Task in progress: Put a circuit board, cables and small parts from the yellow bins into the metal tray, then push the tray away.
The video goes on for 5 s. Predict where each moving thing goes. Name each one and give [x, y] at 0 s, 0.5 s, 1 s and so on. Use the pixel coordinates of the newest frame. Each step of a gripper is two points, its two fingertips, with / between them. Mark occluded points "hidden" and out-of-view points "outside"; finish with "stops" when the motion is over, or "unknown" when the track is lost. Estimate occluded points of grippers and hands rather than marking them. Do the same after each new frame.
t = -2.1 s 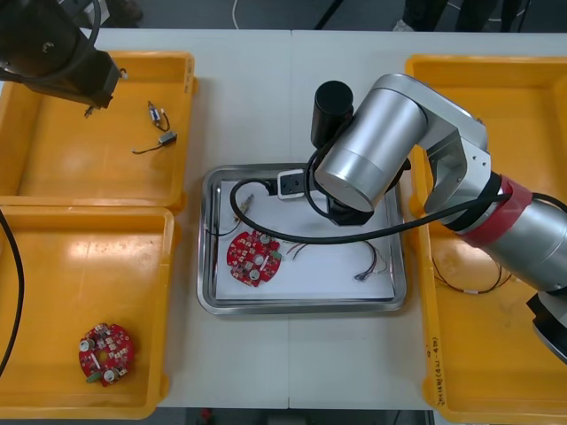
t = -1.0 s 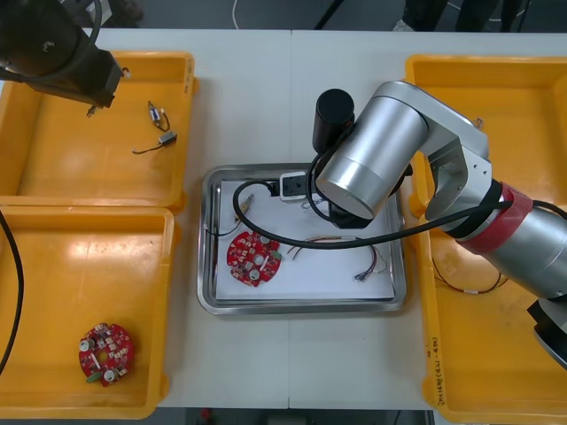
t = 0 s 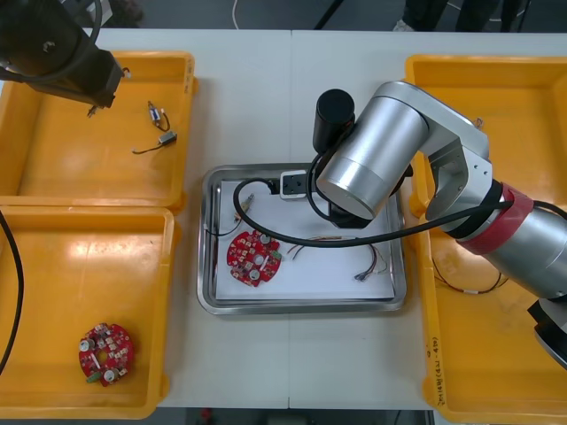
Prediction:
small solenoid with black wire: [104, 97] [105, 97] [106, 97] [106, 97] [109, 97] [152, 111] [210, 140] [246, 169] [270, 193] [271, 202] [272, 203]
robot's left gripper: [107, 105]/[99, 103] [108, 105]/[99, 103] [108, 105]/[100, 103] [108, 105]/[100, 103] [112, 106]/[103, 104] [151, 115]/[143, 114] [215, 148]/[207, 146] [254, 177]/[247, 175] [275, 202]/[268, 199] [278, 209]/[267, 205] [285, 213]/[260, 204]
robot's right gripper: [342, 212]/[342, 185] [344, 212]/[344, 184] [346, 214]/[347, 186] [358, 211]/[360, 183] [397, 185]/[408, 156] [480, 194]/[503, 170] [538, 233]/outside [538, 260]/outside [542, 261]/outside [545, 264]/outside [548, 263]/outside

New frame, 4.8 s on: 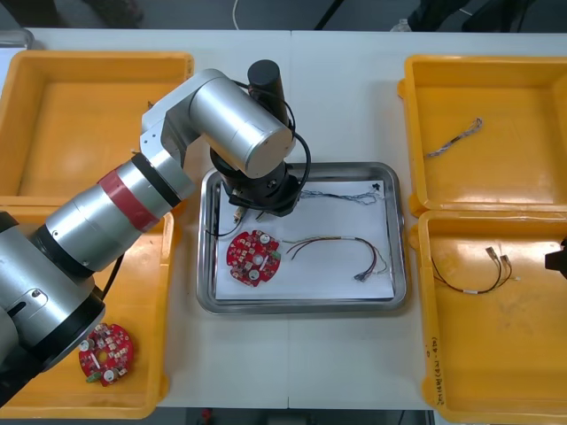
robot's left gripper: [285, 211]/[260, 203] [283, 205]/[257, 196] [254, 171]/[224, 163] [183, 126]/[151, 123] [101, 148]/[68, 148] [67, 182]/[33, 184] [52, 221]/[17, 222] [47, 240]/[12, 241] stops
robot's right gripper: [547, 263]/outside [548, 263]/outside [558, 261]/outside [551, 254]/outside [482, 229]/[513, 221] [403, 241]/[426, 220] [373, 285]/[381, 252] [328, 317]/[329, 283] [309, 327]/[310, 295] [306, 335]/[305, 303] [305, 328]/[304, 298]

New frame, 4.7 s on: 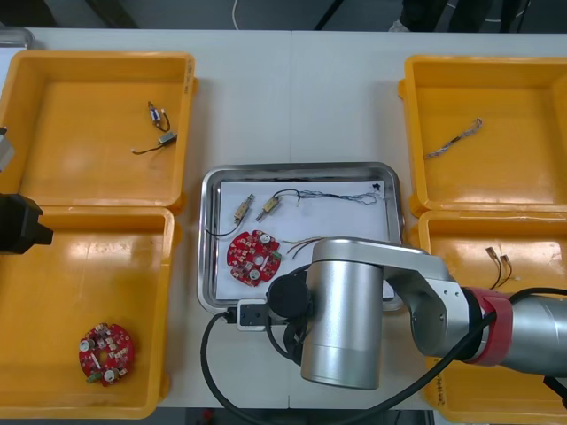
metal tray with white liner: [301, 238] [302, 237] [302, 236] [302, 214] [305, 189] [303, 172] [300, 160] [298, 145] [301, 134] [303, 127] [300, 120]
twisted blue-grey cable: [339, 196] [340, 195] [341, 194] [341, 175] [344, 152] [341, 138] [336, 127] [331, 113] [329, 101] [333, 96] [335, 90]
small solenoid with black wire: [273, 202] [274, 201] [275, 200] [277, 180] [280, 157] [279, 141] [274, 133] [270, 118] [269, 107] [273, 101] [276, 94]
small solenoid with black wire: [238, 214] [240, 213] [241, 212] [242, 192] [246, 168] [245, 151] [240, 145] [237, 129] [237, 120] [241, 112] [243, 103]
round red circuit board: [253, 258] [254, 256] [255, 255] [256, 234] [260, 208] [259, 189] [254, 182] [251, 165] [252, 154] [256, 147] [256, 138]
multicoloured wire harness: [342, 249] [342, 248] [343, 246] [342, 225] [344, 201] [341, 186] [338, 174] hidden [336, 146] [337, 140] [336, 135]
robot's right gripper: [304, 333]/[303, 302] [305, 324]/[305, 303] [305, 312]/[305, 303] [306, 289]/[306, 281] [309, 257]/[309, 249] [305, 238]/[305, 231] [304, 226]/[304, 219] [299, 207]/[299, 200] [303, 191]/[303, 185] [305, 185]/[305, 178] [303, 178]/[303, 172]

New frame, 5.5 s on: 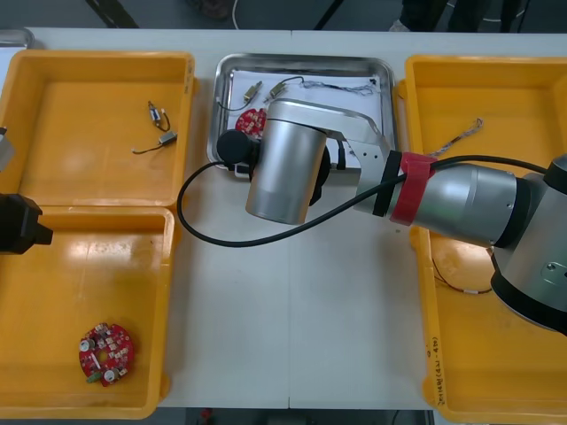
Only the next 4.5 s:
robot's right gripper: [303, 172]/[304, 166] [301, 177]/[302, 150] [307, 172]/[313, 143] [335, 146]/[352, 117] [391, 136]/[418, 118] [477, 167]/[508, 160] [531, 218]/[565, 216] [547, 246]/outside [548, 255]/outside [548, 257]/outside

